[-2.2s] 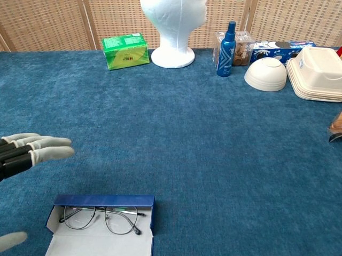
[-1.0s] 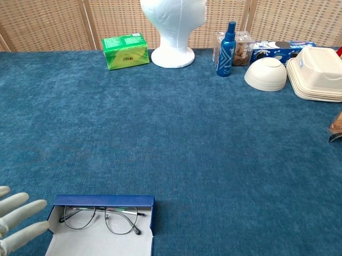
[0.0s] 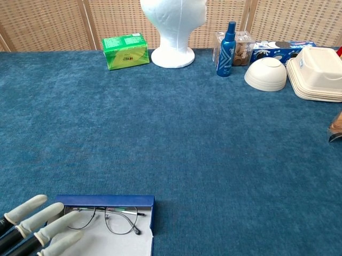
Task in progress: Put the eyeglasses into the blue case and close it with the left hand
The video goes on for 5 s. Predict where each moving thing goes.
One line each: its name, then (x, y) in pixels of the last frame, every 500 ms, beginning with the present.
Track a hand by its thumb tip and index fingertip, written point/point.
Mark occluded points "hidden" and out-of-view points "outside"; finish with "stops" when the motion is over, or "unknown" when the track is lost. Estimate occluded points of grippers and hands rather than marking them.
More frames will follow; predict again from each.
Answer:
blue eyeglass case: (102, 226) (102, 226) (105, 224) (106, 223) (106, 223) (106, 222) (105, 220) (101, 216) (102, 211) (108, 204) (113, 198)
wire-frame eyeglasses: (103, 219) (103, 219) (106, 215) (107, 213) (108, 212) (109, 210) (110, 209) (108, 207) (109, 205) (113, 202) (116, 196)
left robot hand: (40, 255)/(82, 234) (56, 255)/(100, 234) (62, 255)/(103, 234) (62, 255)/(98, 237) (61, 255)/(87, 243) (58, 254)/(69, 247) (55, 248)/(62, 240) (50, 236)/(56, 228) (53, 220)/(58, 213) (62, 202)/(68, 197) (70, 188)/(75, 182)

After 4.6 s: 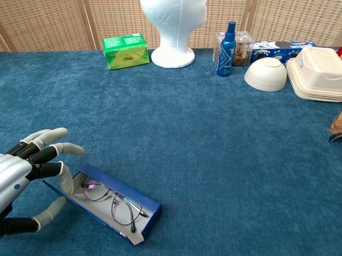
blue eyeglass case: (110, 203) (113, 197) (113, 192) (115, 187) (117, 179) (118, 174) stops
wire-frame eyeglasses: (114, 201) (116, 194) (118, 189) (119, 185) hidden hidden hidden hidden hidden hidden hidden
left robot hand: (64, 199)/(69, 194) (70, 186)/(76, 181) (73, 180)/(78, 172) (79, 173)/(85, 163) (83, 167)/(92, 150) (86, 161)/(91, 126) (88, 153)/(86, 99) (84, 147)/(85, 91) (64, 169)/(80, 110) (71, 180)/(102, 127) (93, 177)/(123, 138)

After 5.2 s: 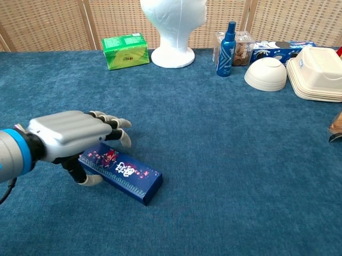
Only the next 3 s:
blue eyeglass case: (120, 172) (122, 170) (103, 148) (103, 137) (107, 139) stops
left robot hand: (102, 178)/(129, 146) (106, 179)/(123, 152) (92, 158)/(103, 132) (99, 147)/(103, 123) (94, 150)/(111, 103) (24, 141)/(41, 78) outside

